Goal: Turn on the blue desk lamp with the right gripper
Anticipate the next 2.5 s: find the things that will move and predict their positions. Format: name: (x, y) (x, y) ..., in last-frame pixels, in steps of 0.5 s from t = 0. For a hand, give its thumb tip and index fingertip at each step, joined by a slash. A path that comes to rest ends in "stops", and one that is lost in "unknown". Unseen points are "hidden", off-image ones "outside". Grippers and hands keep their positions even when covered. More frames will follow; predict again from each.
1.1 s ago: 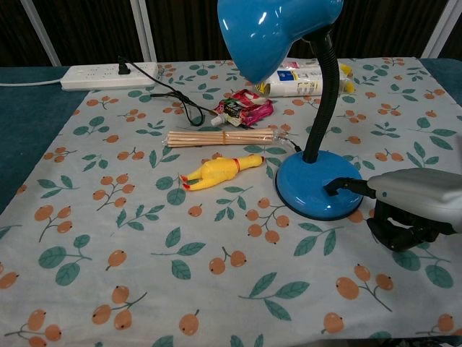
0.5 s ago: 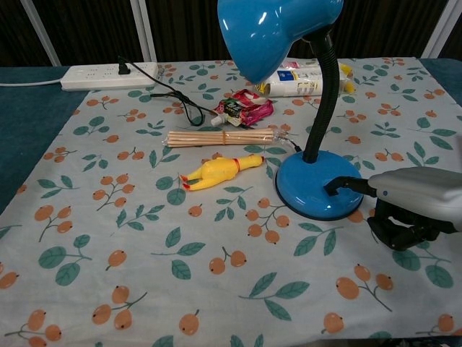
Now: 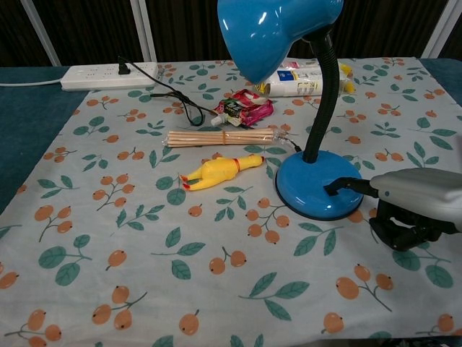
right robot hand: (396, 245)/(326, 189) (398, 247)/(328, 191) (400, 249)/(328, 192) (411, 224)/(342, 165) outside outside

